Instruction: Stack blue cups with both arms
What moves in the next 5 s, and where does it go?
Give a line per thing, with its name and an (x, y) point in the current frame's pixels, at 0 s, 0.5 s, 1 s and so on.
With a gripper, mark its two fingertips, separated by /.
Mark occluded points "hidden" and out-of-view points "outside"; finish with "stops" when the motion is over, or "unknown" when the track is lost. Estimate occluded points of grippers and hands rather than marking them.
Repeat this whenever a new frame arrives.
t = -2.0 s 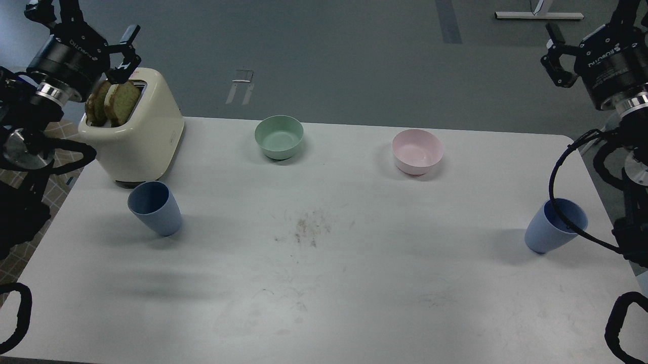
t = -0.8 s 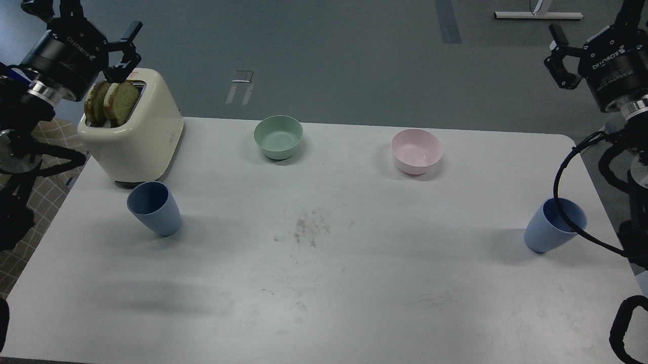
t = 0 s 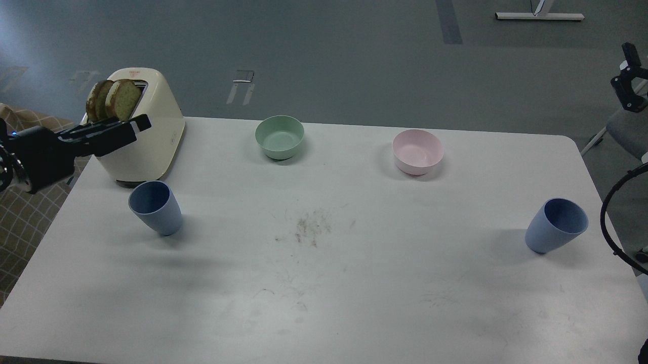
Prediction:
blue cup: (156, 208) (156, 208) (157, 208) (172, 204) (218, 170) (295, 205) (357, 233) (358, 244) (362, 247) stops
robot's left gripper: (149, 114)/(124, 119) (135, 174)/(108, 171) (142, 193)/(128, 193) (146, 197)/(146, 197) (195, 149)/(195, 149) (327, 194)/(327, 194) (350, 213)/(349, 213) (362, 220)/(346, 194) (366, 218)/(349, 190) (360, 87)/(330, 87) outside/(164, 35)
robot's right gripper: outside/(631, 39) outside/(636, 47) outside/(635, 55) outside/(635, 58) outside/(634, 69) outside/(647, 69) outside outside outside outside outside

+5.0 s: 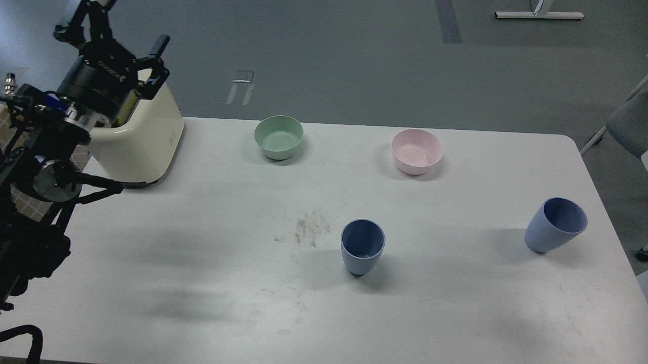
blue cup: (555, 225) (555, 225) (555, 225) (553, 225) (565, 201) (494, 177) (427, 159) (395, 119) (380, 157) (392, 168) (394, 194)
robot's left gripper: outside/(160, 35) (47, 13)/(108, 45) (50, 13)/(111, 45) (52, 13)/(113, 45) (52, 11)/(113, 43) (57, 5)/(118, 39) (62, 2)/(122, 37) (73, 2)/(131, 37) outside/(133, 33) outside/(130, 31) outside/(127, 29)
robot's right gripper: outside (591, 176)/(631, 185) (568, 199)/(594, 204) (558, 211)/(569, 213) (575, 214)/(575, 214) (524, 158)/(524, 158) (471, 77)/(471, 77) (418, 108)/(418, 108) (395, 158)/(395, 158) (424, 154)/(424, 154) (408, 190)/(408, 190)

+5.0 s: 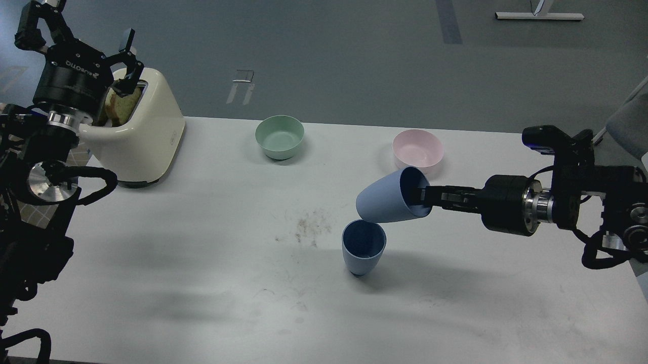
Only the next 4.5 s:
blue cup: (394, 196) (389, 208) (389, 213) (389, 214) (359, 227) (370, 233) (356, 227) (358, 230) (370, 230) (367, 232)
robot's right gripper: (409, 191)/(409, 191) (405, 204)/(405, 204) (406, 210)/(406, 210) (403, 210)/(408, 211) (401, 207)/(408, 209) (399, 207)/(406, 208) (394, 193)/(409, 197) (430, 24)/(444, 59) outside unknown

